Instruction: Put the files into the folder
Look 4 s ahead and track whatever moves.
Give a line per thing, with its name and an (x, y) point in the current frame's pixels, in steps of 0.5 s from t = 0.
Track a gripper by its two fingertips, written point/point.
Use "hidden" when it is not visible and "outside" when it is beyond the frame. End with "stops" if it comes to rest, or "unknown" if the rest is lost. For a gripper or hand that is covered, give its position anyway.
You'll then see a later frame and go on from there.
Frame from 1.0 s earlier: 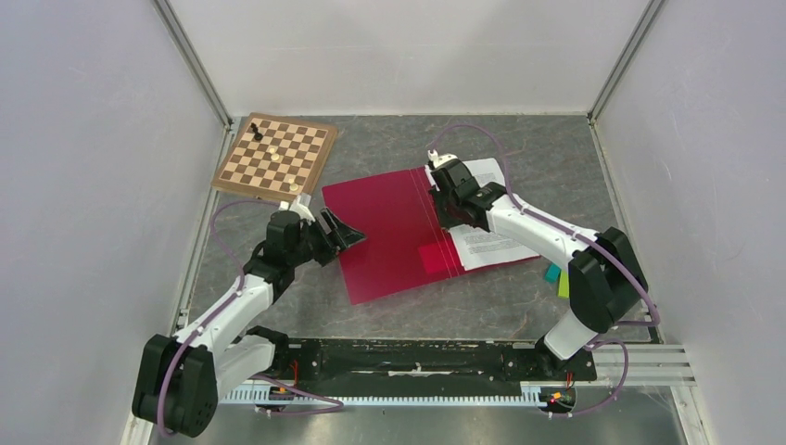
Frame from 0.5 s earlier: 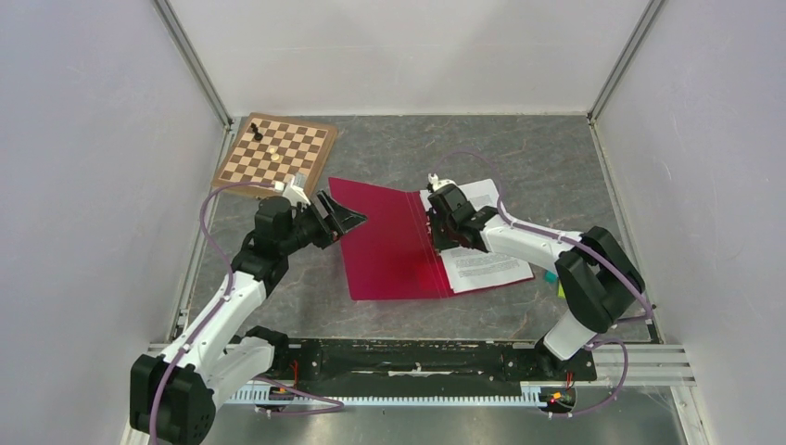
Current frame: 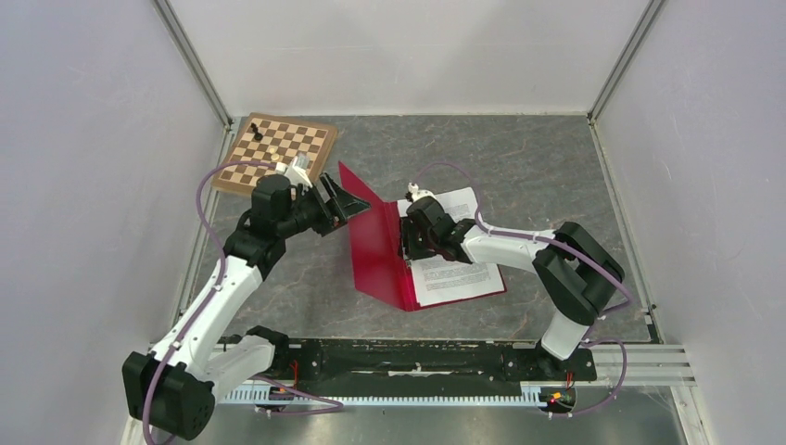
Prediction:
red folder: (421, 246) (433, 244) (445, 241) (445, 243) (434, 247) (423, 251) stops
white printed paper sheets: (451, 247) (452, 247) (453, 246) (448, 247) (437, 248) (426, 250) stops
robot's left gripper: (354, 216)/(370, 205) (385, 212)/(404, 204) (439, 206)/(459, 201) (448, 230)/(469, 226) (427, 245)/(451, 242) (389, 242)/(413, 240) (374, 213)/(402, 213) (351, 205)/(382, 204) (349, 210)/(379, 208)
robot's right gripper: (400, 252)/(412, 250) (423, 212)/(449, 211) (479, 196)/(514, 198) (483, 212)/(519, 212) (475, 243)/(509, 243) (463, 255)/(494, 254) (452, 226)/(485, 225) (445, 209)/(477, 209) (445, 209)/(477, 209)

